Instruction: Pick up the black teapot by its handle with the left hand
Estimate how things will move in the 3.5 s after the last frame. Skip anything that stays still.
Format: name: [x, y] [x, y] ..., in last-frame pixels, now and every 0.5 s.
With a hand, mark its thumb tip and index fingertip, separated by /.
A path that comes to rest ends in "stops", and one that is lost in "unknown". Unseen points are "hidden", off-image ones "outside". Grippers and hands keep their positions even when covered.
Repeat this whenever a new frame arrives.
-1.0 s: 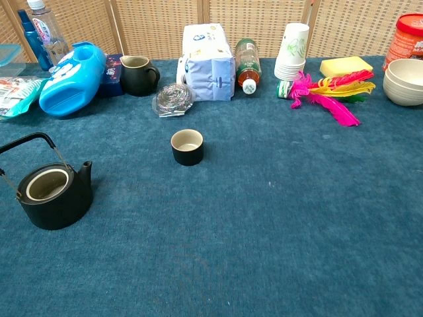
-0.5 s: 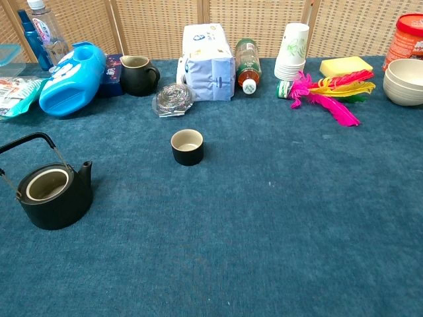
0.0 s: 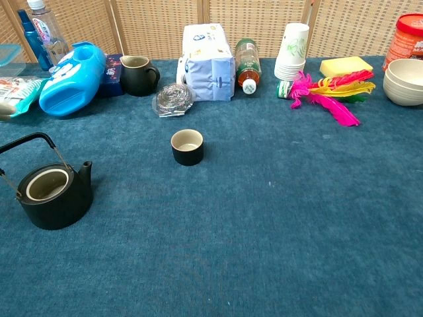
black teapot: [51, 190] [51, 190] [51, 190] [51, 190] [51, 188] [54, 141] [56, 115] [71, 105]
left robot hand: [0, 132]/[9, 118] [11, 145]/[28, 133] [20, 158]/[41, 145] [24, 159]/[45, 157] [29, 143]/[17, 160] [34, 106]/[17, 123] [29, 84]/[26, 82] [40, 76]/[44, 70]

